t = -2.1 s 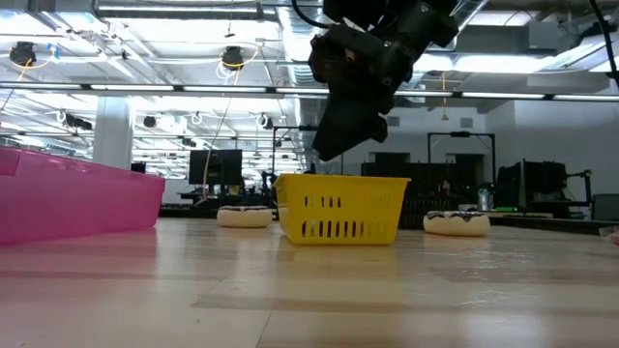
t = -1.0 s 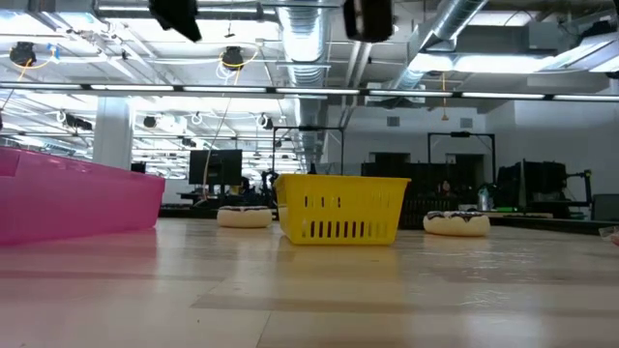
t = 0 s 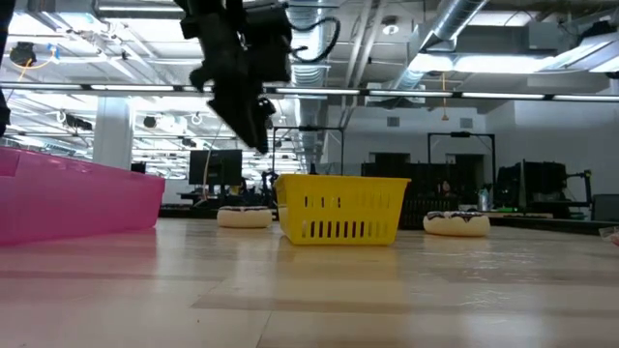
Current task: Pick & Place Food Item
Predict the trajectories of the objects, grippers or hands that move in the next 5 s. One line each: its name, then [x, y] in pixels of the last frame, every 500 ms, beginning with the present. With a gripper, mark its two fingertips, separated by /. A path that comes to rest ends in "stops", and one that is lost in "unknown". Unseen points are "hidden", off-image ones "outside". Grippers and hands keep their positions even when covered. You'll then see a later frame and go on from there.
red snack bag: [613, 235] [613, 235] [613, 235] [613, 235] [615, 223] [556, 243] [527, 250] [527, 250] [528, 250] [532, 251] [525, 245]
robot's left gripper: [263, 153]/[250, 147] [273, 57]/[268, 38] outside outside outside outside outside outside outside outside outside
robot's right gripper: outside [604, 50]/outside outside outside outside [596, 245]/outside [535, 166]/[563, 181] [559, 221]/[588, 233] [531, 238]/[555, 252] [516, 237]/[538, 251] [525, 243]/[527, 245]

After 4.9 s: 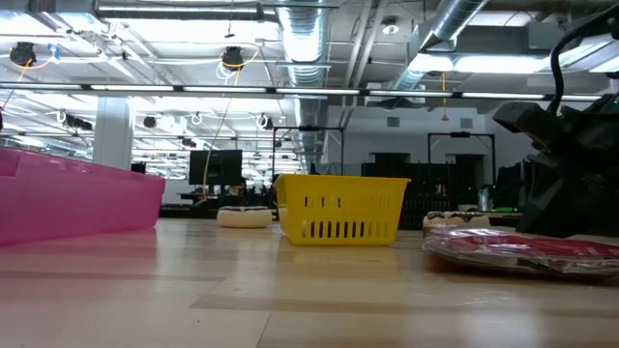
red snack bag: [532, 251] [497, 219] hidden hidden hidden hidden hidden hidden hidden hidden hidden
robot's right gripper: [521, 241]/[530, 246] [537, 203]/[537, 203] outside outside outside outside outside outside outside outside outside

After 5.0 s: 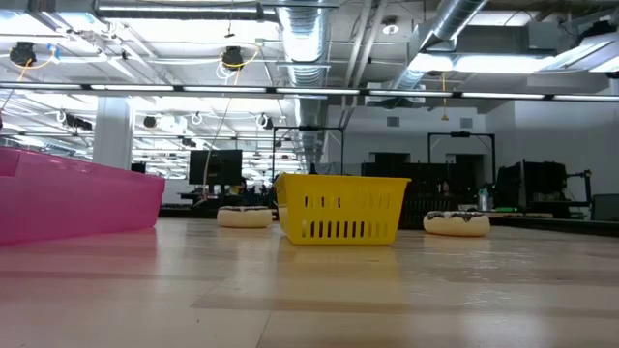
red snack bag: hidden hidden hidden hidden hidden hidden hidden [118, 15] [82, 85] [65, 145] hidden
robot's left gripper: outside outside outside outside outside outside outside [146, 30]/[147, 28] [35, 86]/[37, 85] [58, 157]/[61, 156] [81, 143]/[111, 126]

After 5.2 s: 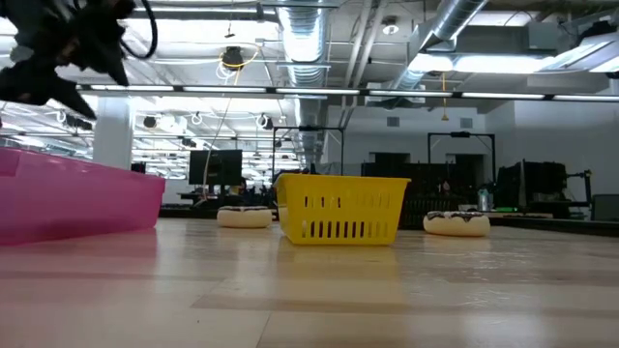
robot's left gripper: [94, 120]/[125, 91] [135, 13]/outside outside outside [66, 22]/outside [26, 158]/outside outside outside outside outside outside

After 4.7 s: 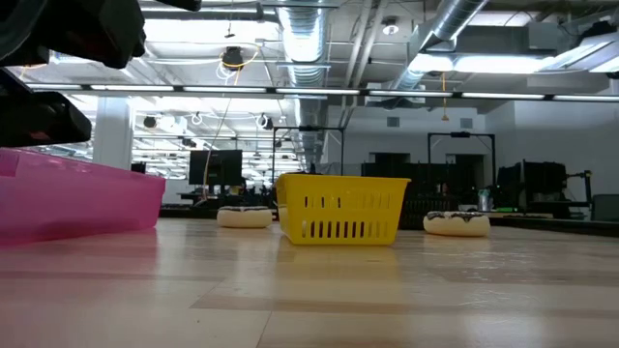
pink frosted donut: hidden hidden hidden hidden hidden [302, 0] [307, 0] [308, 0] [312, 2] [354, 55] [395, 108]
robot's left gripper: outside [60, 109]/[44, 92] outside outside outside outside outside outside outside outside outside
robot's right gripper: outside outside outside outside outside outside outside outside outside [381, 77]/[390, 84] [384, 113]/[390, 119]

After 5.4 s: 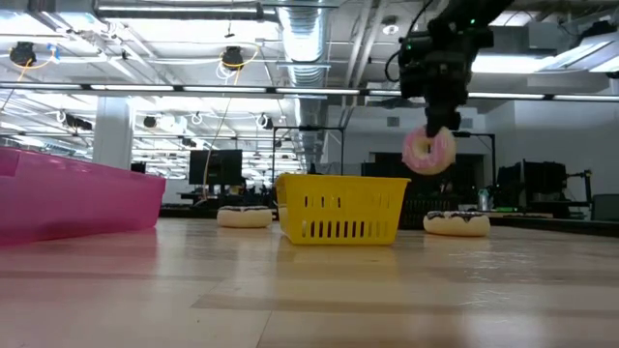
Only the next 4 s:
pink frosted donut: [428, 150] [421, 173] [414, 192] [408, 194] [407, 195] [406, 201] [403, 204] hidden hidden
robot's right gripper: [430, 137]/[430, 141] [425, 172]/[423, 174] [412, 187]/[411, 188] [408, 187]/[407, 188] [406, 188]/[405, 189] [406, 188]/[404, 190] [405, 187]/[405, 188] [395, 173]/[397, 174] [404, 167]/[407, 173]

